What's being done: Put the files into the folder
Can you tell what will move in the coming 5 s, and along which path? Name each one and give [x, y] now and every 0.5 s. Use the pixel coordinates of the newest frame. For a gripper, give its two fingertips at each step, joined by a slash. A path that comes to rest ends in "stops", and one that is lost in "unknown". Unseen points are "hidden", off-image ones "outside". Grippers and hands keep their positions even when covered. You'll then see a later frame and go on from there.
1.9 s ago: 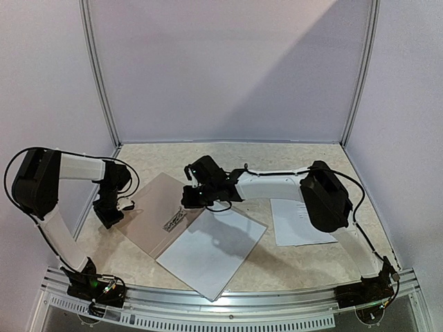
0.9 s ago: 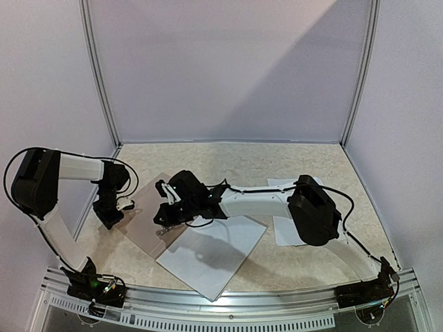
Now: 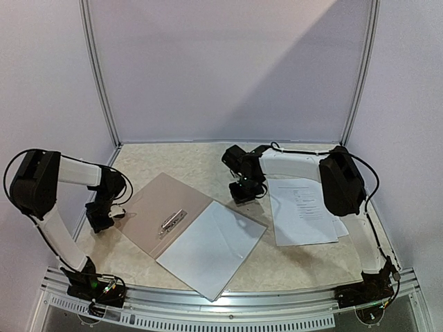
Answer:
open tan folder with metal clip: [187, 230] [188, 233] [174, 234] [174, 234] [174, 234] [168, 232] [168, 231] [168, 231] [169, 231] [171, 229] [182, 229]
robot's left gripper: [94, 227]/[97, 232] [122, 199]/[124, 205] [148, 182]/[148, 188] [138, 172]/[141, 178] [114, 227]/[117, 233] [119, 228]/[122, 233] [126, 211]/[129, 216] [148, 186]/[156, 201] [160, 206]/[163, 214] [162, 214]/[162, 216] [177, 200]/[178, 202]
robot's right gripper: [242, 202]/[243, 202] [244, 229]/[244, 229] [225, 258]/[225, 258] [227, 245]/[231, 244] [208, 215]/[222, 219] [200, 207]/[209, 215] [204, 207]/[217, 208] [199, 214]/[211, 207] [212, 209]/[225, 203] [216, 214]/[229, 208] [231, 207]/[246, 202]

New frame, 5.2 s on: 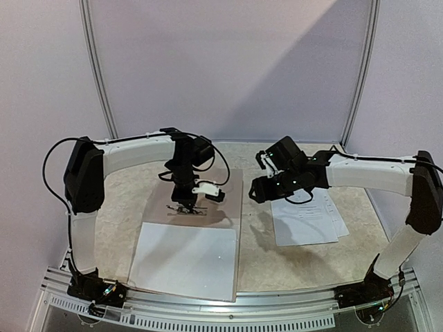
printed sheet with short form lines: [300, 211] [300, 211] [300, 211] [300, 211] [300, 211] [300, 211] [303, 206] [299, 190] [292, 181] stops
printed sheet with header paragraph: [300, 211] [300, 211] [300, 211] [300, 211] [300, 211] [300, 211] [302, 207] [299, 191] [291, 181] stops
robot's left gripper: [190, 206]/[189, 208] [207, 205]/[205, 207] [198, 220]/[195, 221] [202, 224]/[198, 225] [196, 222]/[192, 223] [196, 218]/[183, 221] [199, 201]/[184, 209] [222, 168]/[222, 190] [228, 185]/[244, 186] [244, 170]/[255, 169] [255, 168]/[264, 165]
robot's right gripper: [249, 196]/[265, 193] [264, 193]/[281, 192] [278, 197]/[295, 202] [283, 206]/[302, 211] [311, 208]/[332, 213] [318, 215]/[334, 218] [325, 216]/[325, 216] [325, 199]/[325, 199] [319, 191]/[319, 191] stops

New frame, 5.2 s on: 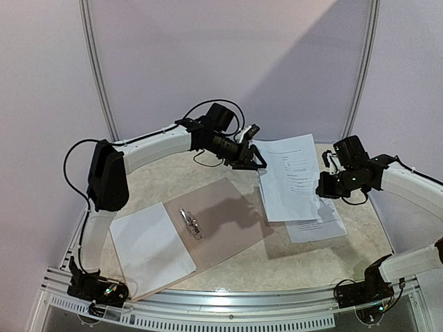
printed sheet with short form lines: [289, 180] [290, 181] [285, 202] [266, 148] [248, 143] [247, 139] [245, 134] [242, 137] [239, 174] [235, 209] [229, 215]
printed sheet with header paragraph: [289, 181] [289, 183] [283, 208] stops
robot's left gripper: [257, 168]/[266, 166] [272, 176]/[273, 176] [273, 189]/[273, 190] [251, 140]/[251, 140] [237, 139]/[237, 139] [232, 133]/[232, 133] [227, 123]/[227, 123] [217, 131]/[217, 131] [178, 169]/[192, 179] [139, 202]/[151, 215] [134, 209]/[145, 224]
robot's right gripper: [317, 191]/[317, 191] [318, 193]/[318, 193] [318, 206]/[337, 209] [298, 162]/[313, 166] [282, 145]/[289, 143] [277, 146]/[284, 145] [275, 141]/[275, 141] [277, 145]/[277, 145] [263, 167]/[263, 167] [258, 199]/[258, 199] [248, 204]/[248, 204]

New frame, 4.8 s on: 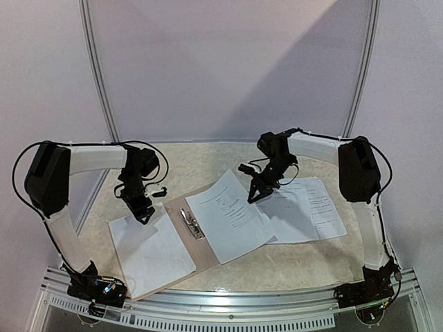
printed sheet with short form lines: [230, 216] [227, 214] [233, 209] [225, 206] [221, 212] [220, 214] [220, 215] [221, 216] stops
robot's left gripper: [134, 208]/[145, 223] [134, 209]/[145, 224] [135, 209]/[146, 224] [135, 209]/[146, 224] [135, 209]/[146, 224] [135, 210]/[146, 225] [135, 210]/[146, 225] [135, 210]/[146, 225] [135, 210]/[146, 225] [137, 201]/[147, 216] [140, 194]/[150, 210]
robot's right gripper: [250, 201]/[250, 201] [247, 200]/[247, 200] [251, 193]/[251, 193] [240, 191]/[240, 191] [234, 195]/[235, 195] [237, 201]/[237, 201] [236, 199]/[237, 198] [235, 200]/[241, 199] [246, 179]/[261, 175] [299, 210]/[316, 214] [303, 225]/[321, 231]

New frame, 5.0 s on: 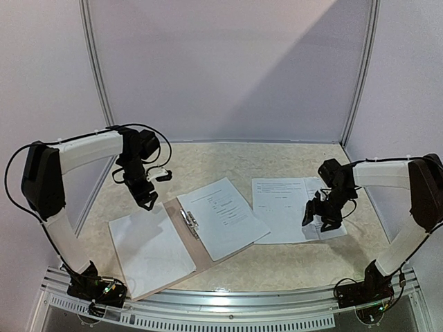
printed sheet with header paragraph: [283, 210] [280, 208] [274, 203] [269, 199] [268, 199] [267, 199] [267, 199] [265, 196] [262, 192] [252, 185] [237, 177]
printed sheet with dense text: [309, 209] [306, 207] [300, 204] [296, 202] [294, 203] [294, 204] [294, 204] [293, 203] stops
robot's left gripper: [140, 194]/[150, 209] [141, 195]/[151, 211] [142, 195]/[152, 211] [142, 195]/[152, 211] [142, 196]/[152, 211] [142, 195]/[152, 211] [142, 195]/[152, 211] [142, 195]/[152, 211] [142, 195]/[152, 211] [142, 196]/[152, 211] [152, 170]/[162, 186]
robot's right gripper: [303, 224]/[321, 230] [302, 218]/[314, 229] [300, 211]/[307, 224] [295, 213]/[302, 225] [290, 214]/[296, 226] [292, 209]/[299, 221] [285, 214]/[294, 228] [280, 212]/[287, 225] [276, 202]/[282, 214] [280, 194]/[280, 194] [270, 145]/[270, 145]

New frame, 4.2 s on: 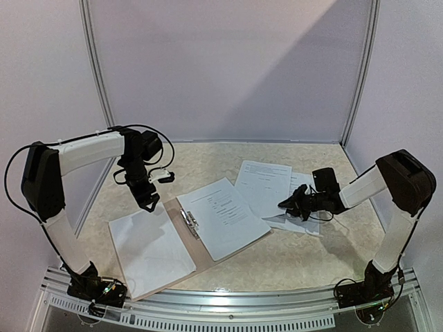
printed sheet with header paragraph: [261, 190] [245, 181] [229, 172] [215, 164] [210, 166] [203, 167] [203, 170] [208, 170] [211, 172] [210, 174] [228, 179]
robot's left gripper: [142, 195]/[152, 211] [144, 190]/[154, 206] [152, 150]/[161, 168] [163, 143]/[169, 163] [172, 148]/[173, 159] [176, 161]/[176, 162] [181, 160]/[181, 160] [179, 160]/[179, 160] [178, 161]/[178, 161] [179, 162]/[179, 162] [172, 151]/[173, 176]
robot's right gripper: [279, 205]/[279, 207] [288, 154]/[288, 154] [245, 176]/[245, 176] [246, 173]/[246, 173] [248, 179]/[248, 179] [245, 190]/[251, 160] [218, 189]/[223, 165] [217, 174]/[219, 169] [225, 170]/[231, 160] [220, 164]/[220, 163] [234, 163]/[234, 163]

